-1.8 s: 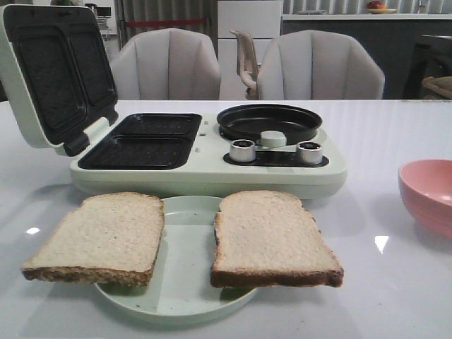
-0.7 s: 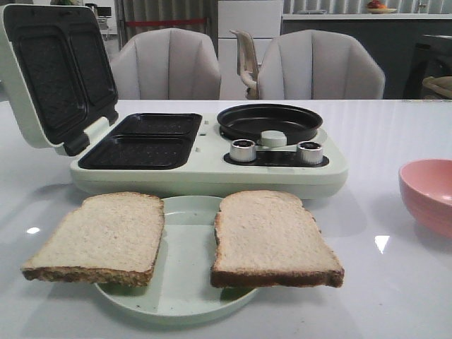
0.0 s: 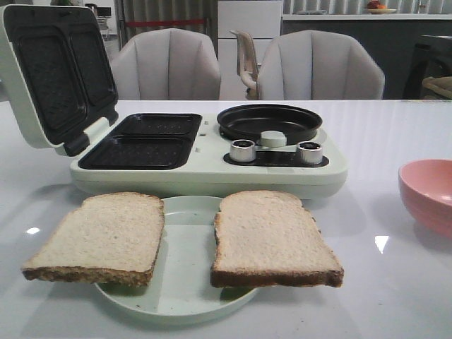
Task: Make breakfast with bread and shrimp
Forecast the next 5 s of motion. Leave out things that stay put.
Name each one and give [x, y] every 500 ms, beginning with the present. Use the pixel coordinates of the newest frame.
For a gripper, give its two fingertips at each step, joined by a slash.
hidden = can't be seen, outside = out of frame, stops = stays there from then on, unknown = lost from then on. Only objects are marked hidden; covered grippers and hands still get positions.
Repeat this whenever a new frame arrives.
bread slice with seeded crust: [101, 238] [101, 238] [101, 238] [101, 238] [101, 238] [101, 238] [105, 236] [103, 225] [103, 127] [103, 42] [130, 52]
robot's left gripper: outside outside outside outside outside [34, 201]/[32, 280] [85, 193]/[82, 256] [91, 233]/[90, 256] [18, 58]/[27, 82] outside/[12, 5] outside/[74, 16]

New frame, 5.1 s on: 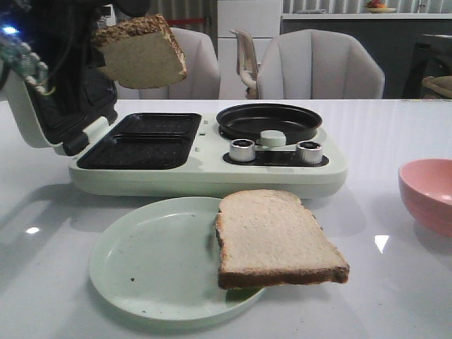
bread slice with seeded crust: [138, 53] [160, 69] [161, 90] [161, 107] [164, 112] [167, 118] [165, 129] stops
robot's left gripper: [76, 5]/[84, 21] [121, 29]/[126, 41] [132, 60]/[137, 71] [132, 55]/[143, 86] [138, 52]/[149, 84] [127, 32]/[139, 69] [51, 22]/[82, 58] outside outside stops
robot's right gripper: outside outside outside outside outside outside outside outside outside [435, 152]/outside [314, 242]/[361, 260]

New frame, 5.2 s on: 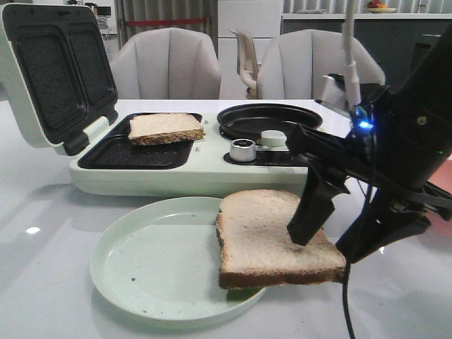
bread slice with smooth brown crust: [276, 240] [273, 240] [270, 241] [265, 122] [197, 72] [134, 122] [132, 138] stops
robot's right gripper: [297, 239]/[340, 255] [278, 233]/[319, 249] [286, 233]/[308, 241] [286, 103]/[306, 113] [218, 49]/[235, 61] [157, 98]/[177, 110] [173, 73]/[206, 82] outside outside outside outside

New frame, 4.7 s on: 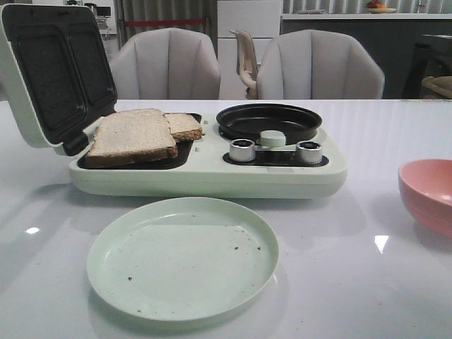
bread slice with seeded crust: [165, 129] [165, 129] [165, 129] [165, 129] [169, 128] [176, 128] stops
mint green sandwich maker lid: [56, 76] [56, 76] [56, 76] [62, 75] [98, 88] [136, 110] [141, 117] stops
robot's left gripper: outside outside outside outside [59, 38]/[66, 32] [109, 28]/[116, 23] outside outside outside outside outside

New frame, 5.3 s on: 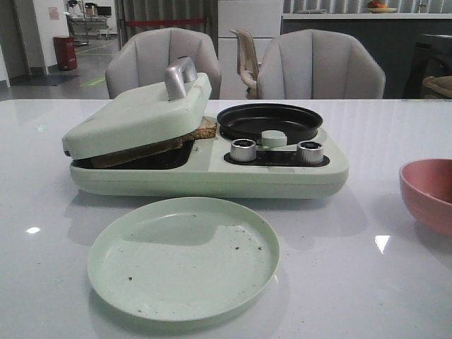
pink bowl: [444, 196] [438, 155] [373, 24] [313, 19] [322, 32] [374, 48] [431, 135] [439, 188] [438, 196] [436, 202] [436, 202]
shrimp: hidden hidden [367, 47] [289, 96] [252, 129] [248, 130] stops
shrimp: hidden hidden [387, 38] [311, 50] hidden hidden hidden hidden hidden hidden hidden

